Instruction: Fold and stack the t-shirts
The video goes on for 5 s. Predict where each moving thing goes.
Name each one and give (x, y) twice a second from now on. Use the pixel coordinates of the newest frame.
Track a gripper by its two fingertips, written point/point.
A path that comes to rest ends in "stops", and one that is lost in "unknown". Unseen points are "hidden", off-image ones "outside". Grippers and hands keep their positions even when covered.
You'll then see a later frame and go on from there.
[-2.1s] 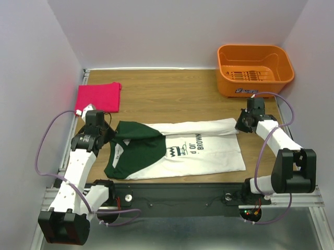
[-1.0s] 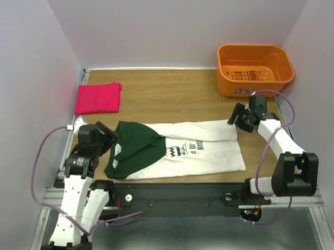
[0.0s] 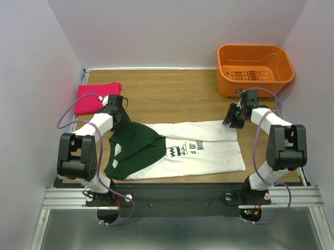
green and white t-shirt: (175, 149) (175, 149) (175, 149) (175, 149) (174, 148) (174, 148) (174, 148) (174, 148) (174, 148) (176, 145) (181, 141)
robot's left gripper: (117, 127)/(126, 122) (119, 126)/(125, 122) (119, 125)/(122, 123) (120, 124)/(120, 124) (110, 126)/(110, 126) (107, 131)/(114, 125) (118, 141)/(128, 133) (120, 144)/(129, 138) (119, 136)/(130, 130) (125, 128)/(135, 123) (128, 115)/(142, 112)
robot's right gripper: (223, 123)/(230, 126) (224, 126)/(231, 128) (224, 126)/(231, 128) (226, 127)/(232, 129) (227, 126)/(233, 129) (225, 119)/(233, 122) (224, 128)/(231, 131) (232, 137)/(236, 139) (216, 123)/(224, 125) (216, 120)/(223, 122) (217, 115)/(230, 117)

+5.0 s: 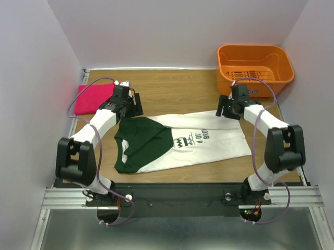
robot's left gripper: (128, 115)/(142, 112) (133, 128)/(144, 128) (140, 130)/(145, 130) (145, 130)/(145, 130) (164, 144)/(164, 144) (155, 156)/(169, 153) (138, 163)/(148, 157) (137, 164)/(146, 159) (140, 164)/(144, 162) (139, 164)/(146, 161) (144, 161)/(145, 161)
robot's right gripper: (217, 115)/(230, 117) (215, 117)/(228, 119) (214, 120)/(228, 122) (214, 120)/(227, 123) (213, 121)/(225, 123) (202, 130)/(214, 132) (183, 148)/(191, 149) (172, 154)/(178, 154) (173, 156)/(175, 156) stops

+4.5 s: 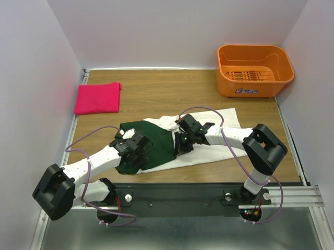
robot's left gripper: (139, 164)/(146, 161) (144, 161)/(145, 161) (145, 162)/(145, 162) (145, 163)/(145, 163) (140, 168)/(147, 164) (127, 140)/(134, 136) (123, 132)/(126, 130) (118, 130)/(126, 125) (141, 131)/(149, 128) (145, 126)/(153, 124) (156, 99)/(166, 99)
robot's right gripper: (174, 156)/(174, 156) (174, 155)/(174, 155) (174, 154)/(175, 154) (176, 153)/(176, 153) (176, 153)/(181, 152) (215, 113)/(222, 115) (230, 118)/(235, 120) (234, 119)/(242, 123) (216, 123)/(224, 123) (218, 134)/(227, 135) (201, 160)/(213, 162)

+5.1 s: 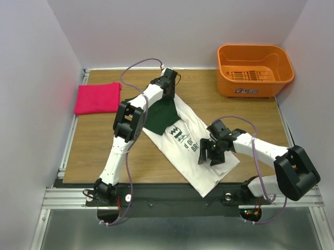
green and white t-shirt: (181, 140) (179, 140) (177, 140) (175, 140) (172, 134) (169, 129) stops
robot's left gripper: (159, 96)/(169, 96) (155, 88)/(166, 88) (144, 94)/(155, 91) (148, 119)/(154, 118) (144, 109)/(150, 108) (141, 102)/(151, 101) (135, 112)/(148, 109) (120, 135)/(133, 130) (125, 138)/(137, 133) (144, 162)/(156, 158) (144, 175)/(155, 171)
robot's right gripper: (198, 164)/(209, 165) (177, 167)/(190, 166) (189, 137)/(198, 135) (198, 139)/(199, 139) (199, 140)/(200, 139) (189, 136)/(194, 135) (181, 164)/(187, 161) (184, 170)/(187, 169) (186, 173)/(186, 173) (189, 158)/(199, 156) (203, 163)/(214, 162)

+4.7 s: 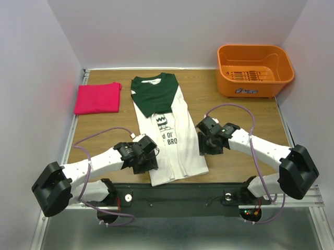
green and white t-shirt: (169, 129) (169, 129) (169, 129) (169, 129) (169, 129) (169, 129) (169, 129) (169, 129) (168, 129) (167, 126) (164, 119)
robot's left gripper: (145, 171)/(156, 168) (145, 179)/(156, 176) (149, 183)/(157, 181) (152, 183)/(157, 182) (154, 182)/(157, 182) (154, 182)/(157, 181) (154, 182)/(157, 181) (154, 182)/(156, 181) (155, 182)/(155, 182) (153, 177)/(153, 177) (145, 139)/(145, 139)
robot's right gripper: (201, 155)/(212, 154) (203, 165)/(214, 165) (200, 169)/(212, 169) (199, 172)/(207, 172) (197, 175)/(202, 174) (196, 173)/(205, 173) (200, 169)/(210, 169) (200, 171)/(206, 171) (200, 171)/(201, 171) (200, 164)/(200, 164) (191, 131)/(191, 131)

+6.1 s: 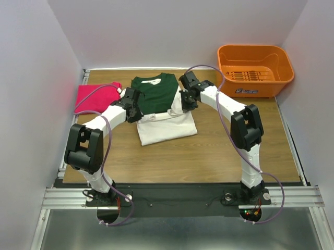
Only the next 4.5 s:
robot's left gripper: (137, 119)/(138, 119) (136, 116)/(137, 116) (128, 116)/(140, 111) (106, 119)/(122, 112) (92, 120)/(109, 111) (93, 120)/(110, 111) (95, 119)/(112, 111) (122, 122)/(132, 119) (146, 139)/(151, 137) (146, 141)/(151, 139)
robot's right gripper: (186, 111)/(186, 111) (185, 109)/(185, 109) (181, 109)/(191, 108) (171, 114)/(183, 103) (169, 119)/(178, 106) (169, 114)/(178, 101) (165, 93)/(175, 82) (180, 100)/(188, 95) (192, 126)/(192, 126) (197, 135)/(197, 135)

